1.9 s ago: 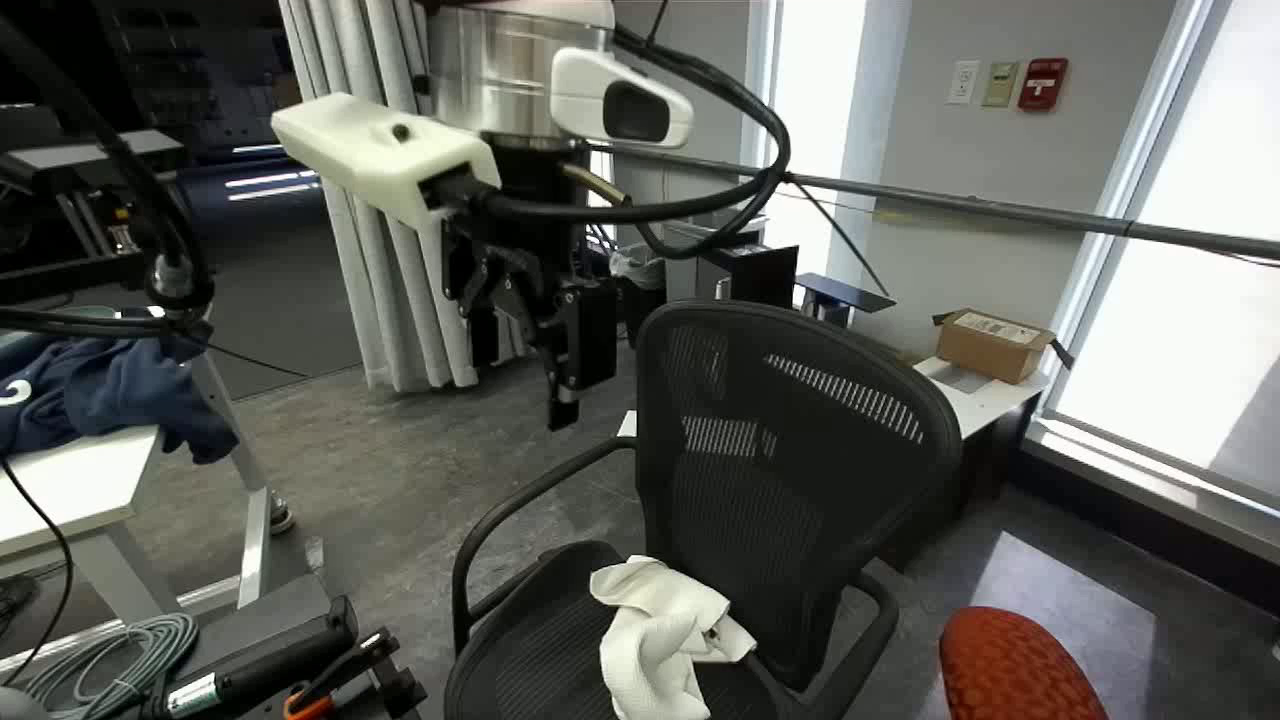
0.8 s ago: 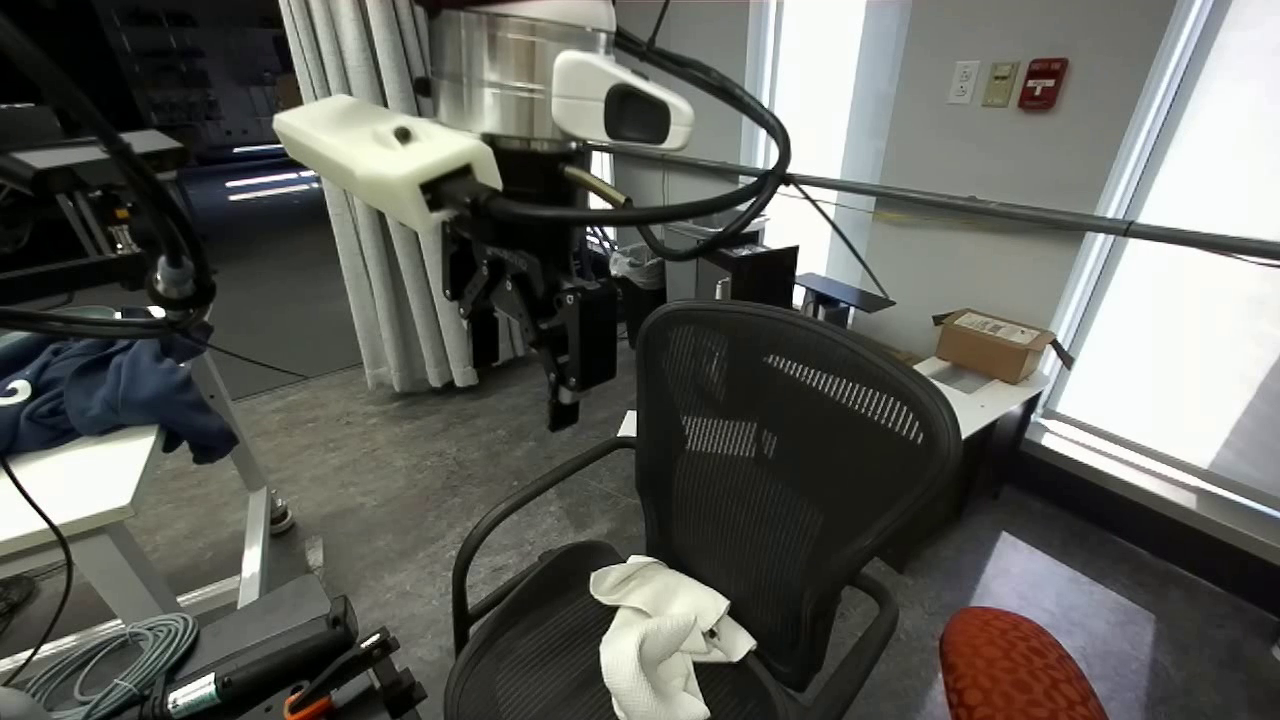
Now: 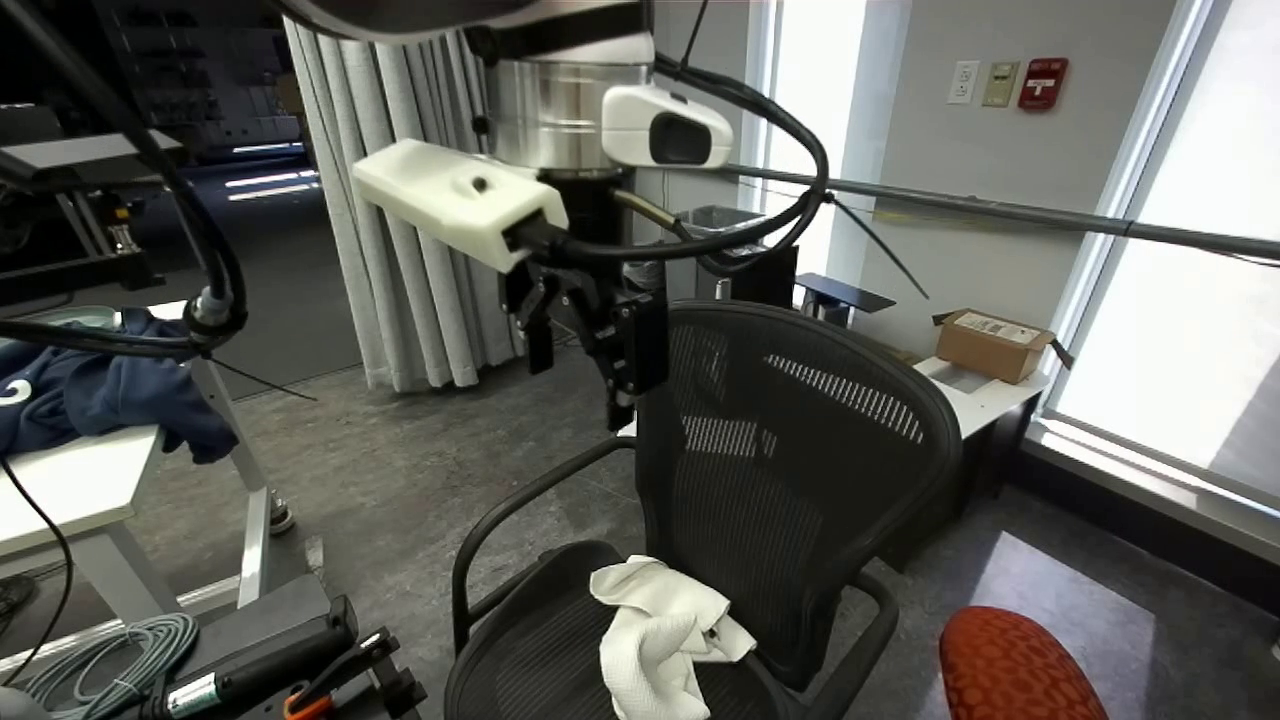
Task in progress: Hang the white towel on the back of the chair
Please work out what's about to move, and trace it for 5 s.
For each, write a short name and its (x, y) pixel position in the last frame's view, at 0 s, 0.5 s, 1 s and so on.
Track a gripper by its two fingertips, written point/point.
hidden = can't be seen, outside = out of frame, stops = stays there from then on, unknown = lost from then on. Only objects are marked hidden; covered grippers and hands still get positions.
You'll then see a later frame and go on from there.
gripper: (620, 425)/(547, 375) (684, 450)/(618, 413) (687, 481)/(628, 448) (690, 478)/(630, 445) (697, 490)/(639, 459) (694, 526)/(643, 500) (700, 539)/(651, 518) (703, 534)/(654, 513) (700, 546)/(652, 524) (686, 618)/(641, 594) (670, 642)/(627, 620)

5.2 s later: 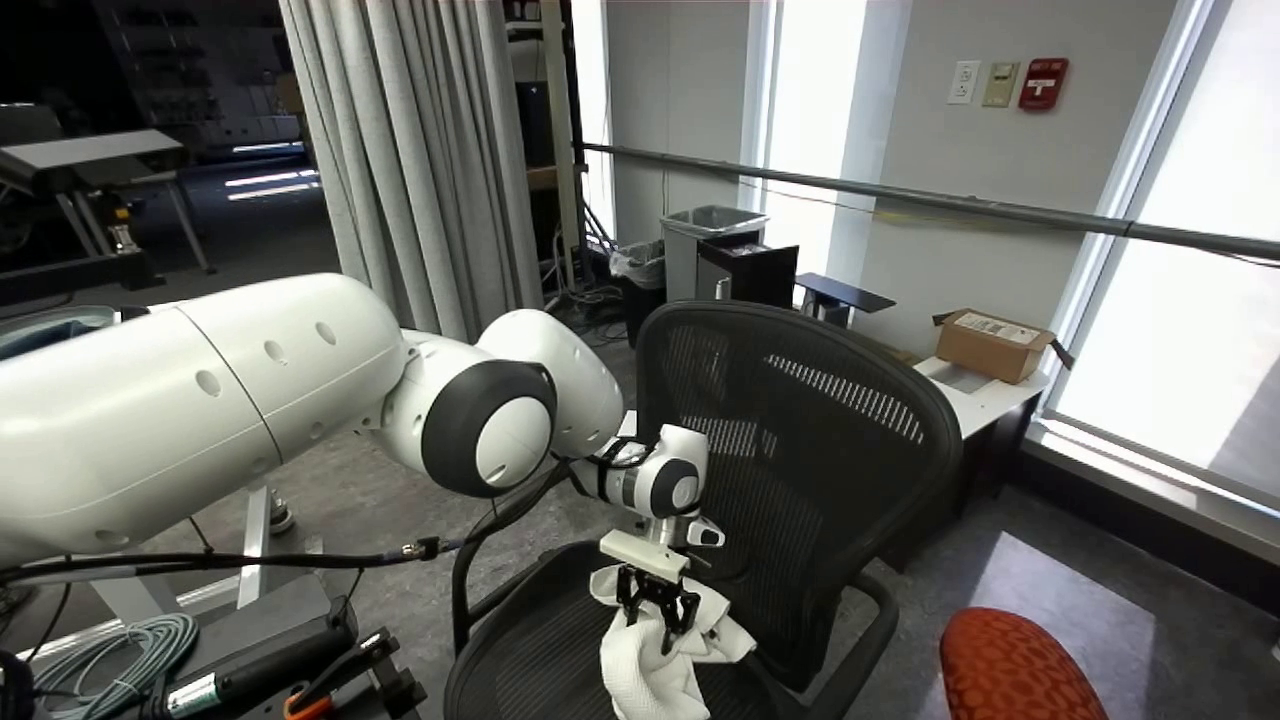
white towel: (664, 638) (664, 638) (664, 636) (674, 606) (690, 558) (711, 495) (718, 488) (721, 472) (724, 456) (728, 433) (731, 427)
gripper: (666, 649)/(632, 631) (667, 633)/(658, 629) (674, 612)/(672, 611) (694, 557)/(692, 556) (733, 451)/(732, 451) (757, 364)/(755, 363) (764, 353)/(762, 352) (763, 353)/(762, 352) (766, 307)/(765, 307) (800, 271)/(798, 271) (819, 284)/(818, 284)

